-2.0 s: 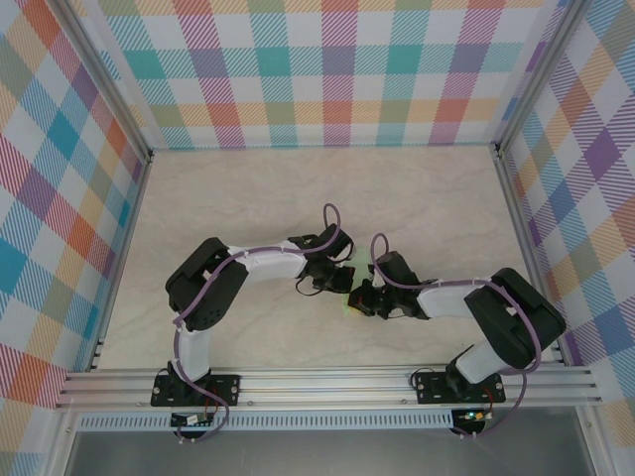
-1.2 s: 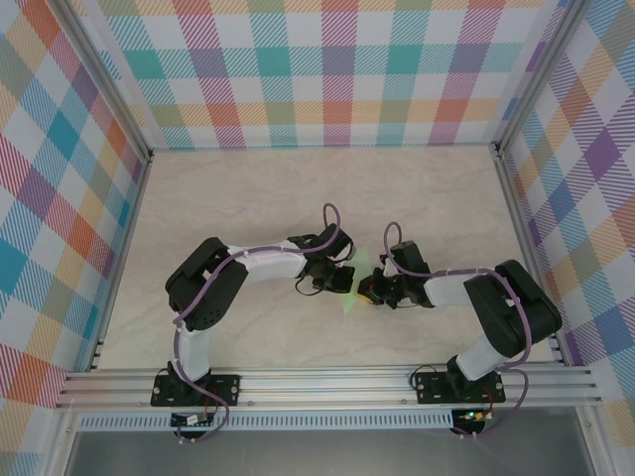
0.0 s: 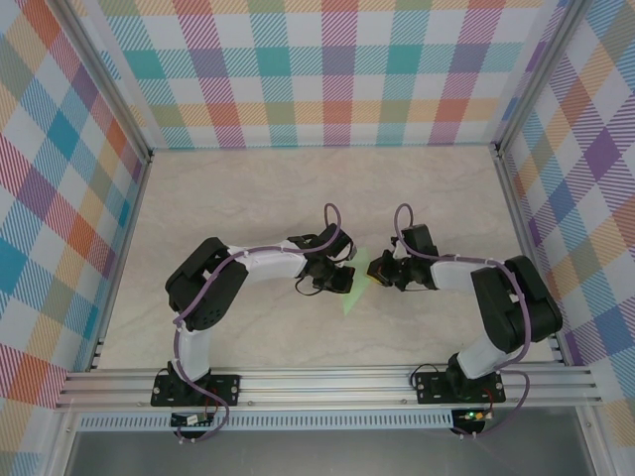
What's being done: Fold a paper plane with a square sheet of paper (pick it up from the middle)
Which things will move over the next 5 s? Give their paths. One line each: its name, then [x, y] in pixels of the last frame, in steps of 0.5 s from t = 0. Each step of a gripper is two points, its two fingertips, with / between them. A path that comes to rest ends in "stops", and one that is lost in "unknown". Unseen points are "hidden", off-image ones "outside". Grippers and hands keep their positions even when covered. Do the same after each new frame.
light green folded paper: [355, 277] [355, 277] [342, 288] stops
robot's left gripper: [348, 289]/[348, 289] [347, 289]/[348, 289] [336, 273]/[340, 274] [335, 289]/[335, 289] [331, 297]/[331, 297] [330, 297]/[330, 297] [330, 296]/[330, 296] [329, 296]/[329, 296] [329, 296]/[329, 296] [328, 288]/[330, 288] [324, 301]/[334, 302]
robot's right gripper: [366, 274]/[366, 274] [366, 278]/[366, 278] [354, 297]/[354, 297] [363, 291]/[367, 295] [354, 297]/[361, 302] [347, 297]/[354, 302] [347, 293]/[356, 299] [348, 293]/[357, 300] [346, 290]/[353, 296] [344, 294]/[348, 297] [344, 297]/[345, 298]

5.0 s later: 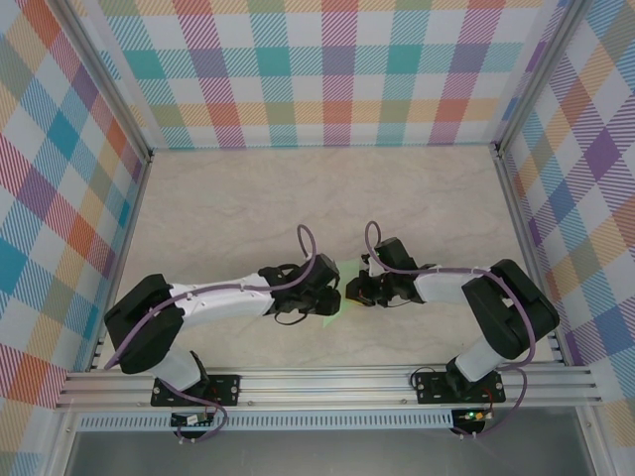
robot's left gripper: [324, 302]/[335, 303] [325, 311]/[339, 315] [325, 308]/[334, 311] [326, 310]/[337, 314] [326, 310]/[336, 313] [325, 311]/[333, 313] [326, 311]/[330, 312] [328, 314]/[328, 314] [325, 311]/[325, 311] [327, 307]/[327, 307] [326, 306]/[326, 306]
robot's right gripper: [344, 297]/[345, 298] [341, 294]/[342, 294] [341, 294]/[342, 294] [341, 294]/[343, 295] [341, 293]/[342, 294] [341, 292]/[342, 293] [340, 291]/[341, 292] [340, 291]/[343, 293] [352, 274]/[360, 278] [349, 289]/[352, 291] [334, 285]/[336, 286]

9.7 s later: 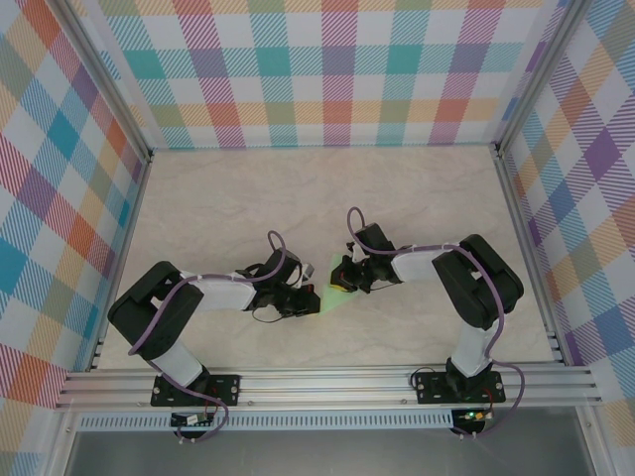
robot's left gripper: [320, 311]/[320, 311] [319, 311]/[320, 311] [316, 315]/[317, 315] [313, 315]/[313, 315] [307, 307]/[308, 307] [328, 300]/[329, 300] [322, 304]/[323, 304] [313, 305]/[314, 305] [326, 303]/[328, 303] [319, 311]/[321, 311] [310, 317]/[312, 317]

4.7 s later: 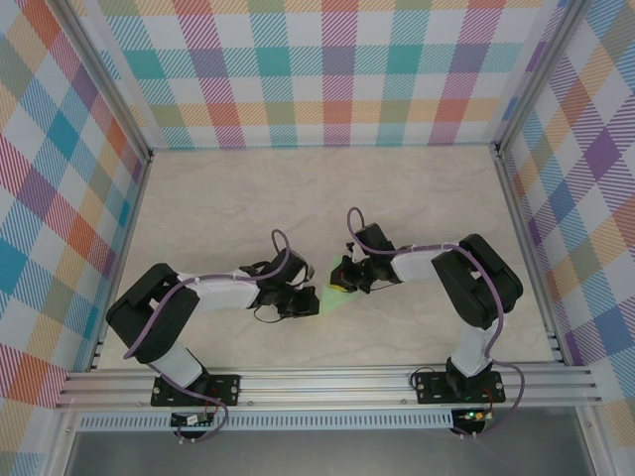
robot's left gripper: [316, 313]/[317, 313] [307, 314]/[309, 314] [323, 309]/[325, 308] [317, 314]/[319, 314] [304, 319]/[305, 319] [327, 290]/[328, 290] [324, 296]/[325, 296] stops
robot's right gripper: [331, 285]/[331, 285] [331, 285]/[331, 285] [331, 285]/[331, 285] [331, 285]/[331, 285] [331, 285]/[331, 285] [331, 285]/[331, 285] [330, 284]/[331, 284] [339, 278]/[339, 278] [341, 277]/[341, 277] [346, 268]/[347, 268] [341, 279]/[341, 279]

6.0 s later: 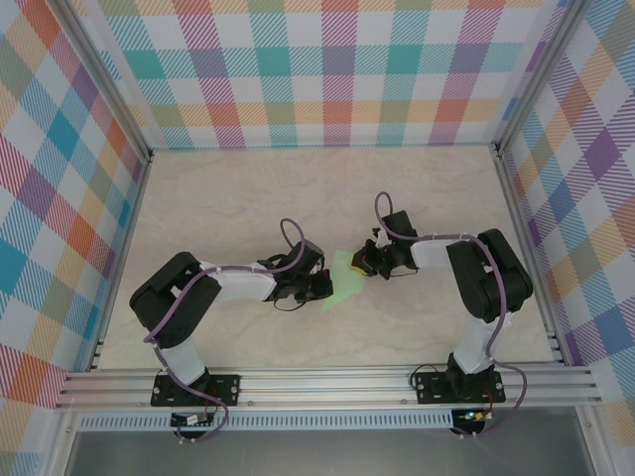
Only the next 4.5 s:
robot's right gripper: [353, 265]/[353, 266] [357, 260]/[358, 260] [369, 245]/[370, 246] [359, 239]/[359, 240] [356, 252]/[356, 252] [363, 247]/[363, 247] [351, 252]/[351, 252] [337, 281]/[337, 281] stops

